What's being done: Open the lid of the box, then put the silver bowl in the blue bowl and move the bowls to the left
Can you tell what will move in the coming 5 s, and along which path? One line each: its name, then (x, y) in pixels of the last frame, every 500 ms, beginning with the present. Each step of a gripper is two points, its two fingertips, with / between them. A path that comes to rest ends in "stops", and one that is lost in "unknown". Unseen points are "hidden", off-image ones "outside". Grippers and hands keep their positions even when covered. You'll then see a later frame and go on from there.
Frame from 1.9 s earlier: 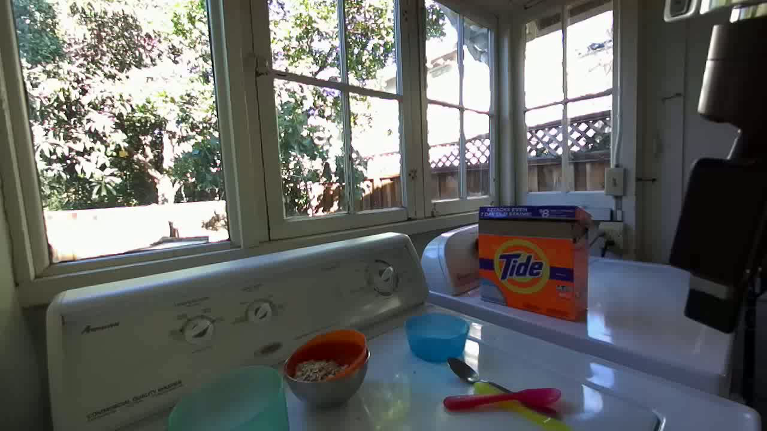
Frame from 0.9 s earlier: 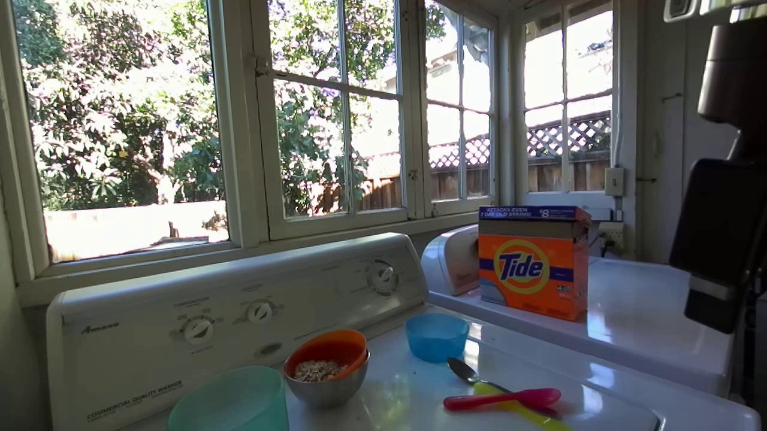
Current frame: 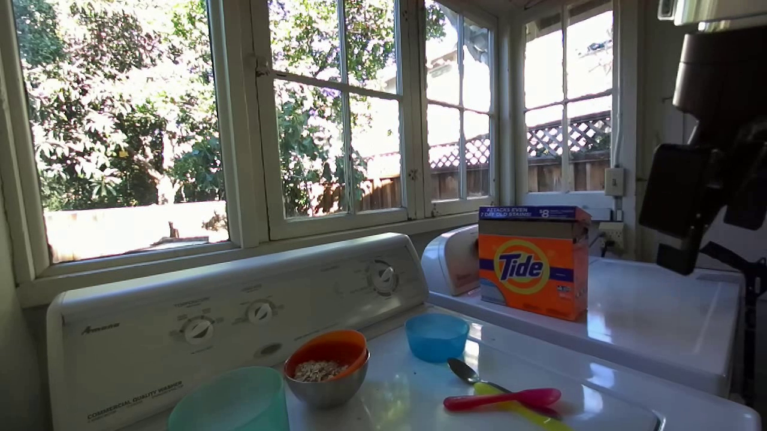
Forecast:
gripper: (734, 224)/(673, 266) (701, 154)/(647, 181) (669, 139)/(633, 166) (668, 138)/(645, 167) (650, 144)/(637, 165) (633, 149)/(616, 170) (604, 148)/(584, 171) (573, 162)/(556, 183) (572, 162)/(557, 185) (549, 182)/(537, 206) (535, 188)/(525, 213)

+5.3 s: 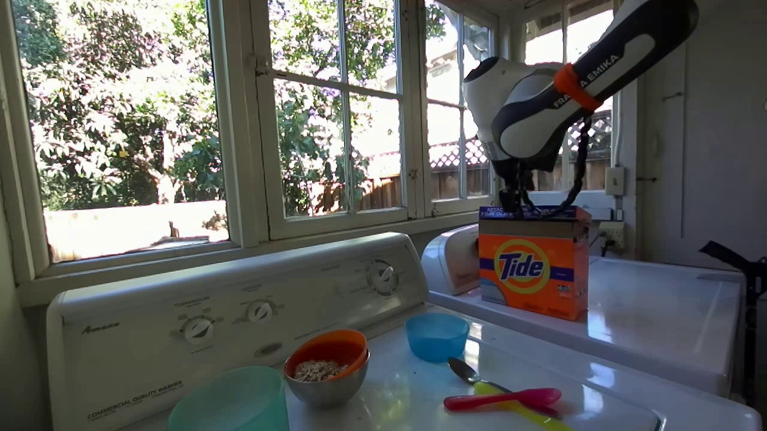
Tide box lid: (535, 213) (535, 213) (535, 208) (537, 201) (541, 194) (546, 200) (550, 227) stops
gripper: (529, 189)/(520, 216) (533, 193)/(524, 220) (537, 186)/(526, 213) (542, 166)/(530, 194) (581, 144)/(564, 174) (621, 151)/(601, 183) (613, 163)/(588, 192) (548, 150)/(525, 173) (511, 160)/(492, 180) (493, 205)/(480, 221) (487, 262)/(476, 274)

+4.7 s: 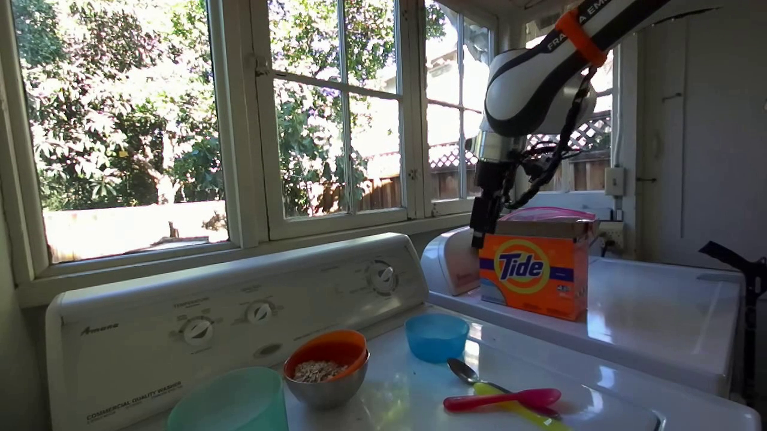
gripper: (489, 233)/(478, 247) (484, 267)/(472, 280) (483, 276)/(456, 284) (473, 279)/(430, 277) (463, 290)/(416, 281) (490, 309)/(441, 303) (490, 309)/(441, 304) (446, 307)/(395, 302) (415, 322)/(362, 326) (397, 327)/(346, 334) (383, 345)/(346, 353)

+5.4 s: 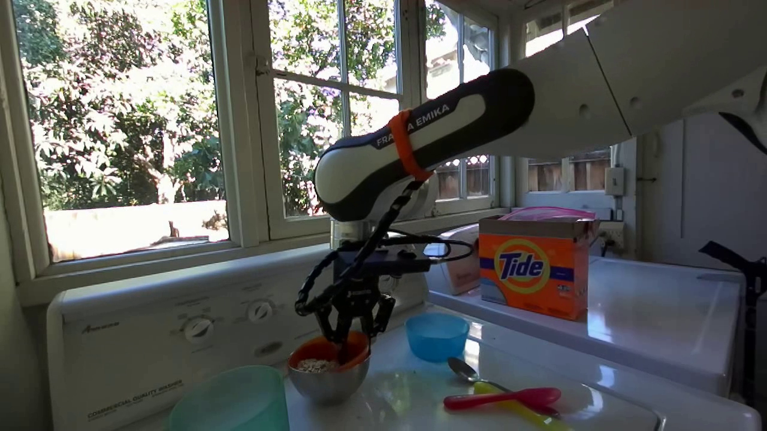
silver bowl: (328, 376) (328, 365) (327, 353) (330, 342) (338, 332) (350, 323) (371, 318) (392, 312) (426, 307) (440, 308) (441, 315)
orange bowl with oats: (328, 359) (327, 349) (326, 339) (328, 329) (337, 319) (350, 309) (371, 305) (392, 298) (426, 295) (440, 296) (441, 302)
gripper: (368, 358)/(345, 364) (354, 352)/(351, 353) (362, 343)/(359, 344) (352, 316)/(350, 317) (349, 311)/(347, 311) (379, 313)/(377, 313) (403, 312)/(400, 313) (421, 304)/(418, 304) (454, 302)/(451, 302) (472, 306)/(469, 306) (465, 312)/(463, 312)

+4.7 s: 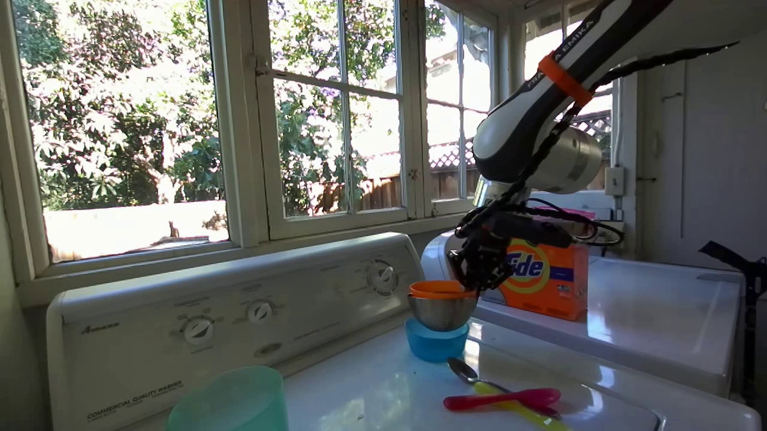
silver bowl: (442, 309) (439, 320) (436, 329) (436, 331) (435, 332) (431, 332) (417, 330) (385, 332) (353, 333) (336, 339) (327, 348)
orange bowl with oats: (442, 297) (439, 307) (436, 315) (436, 317) (435, 318) (431, 318) (417, 318) (384, 320) (351, 322) (334, 328) (326, 336)
blue bowl: (436, 338) (436, 338) (435, 338) (435, 338) (435, 339) (431, 339) (417, 338) (385, 341) (353, 344) (337, 351) (328, 360)
gripper: (470, 307)/(467, 307) (463, 315)/(459, 315) (466, 322)/(460, 321) (477, 322)/(446, 317) (476, 329)/(434, 322) (456, 329)/(438, 326) (447, 329)/(439, 327) (421, 329)/(413, 330) (383, 319)/(375, 320) (360, 334)/(353, 335) (357, 334)/(350, 335)

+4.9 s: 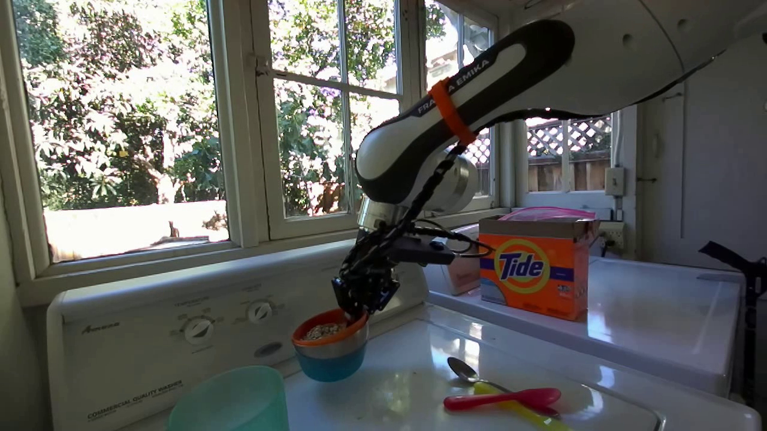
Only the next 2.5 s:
silver bowl: (331, 346) (316, 355) (303, 376) (289, 385) stops
orange bowl with oats: (330, 334) (315, 343) (300, 361) (286, 371) stops
blue bowl: (332, 358) (317, 368) (305, 392) (291, 402) stops
gripper: (360, 333)/(352, 335) (343, 337)/(336, 339) (327, 359)/(321, 361) (312, 370)/(305, 372) (317, 365)/(292, 375) (323, 335)/(285, 351)

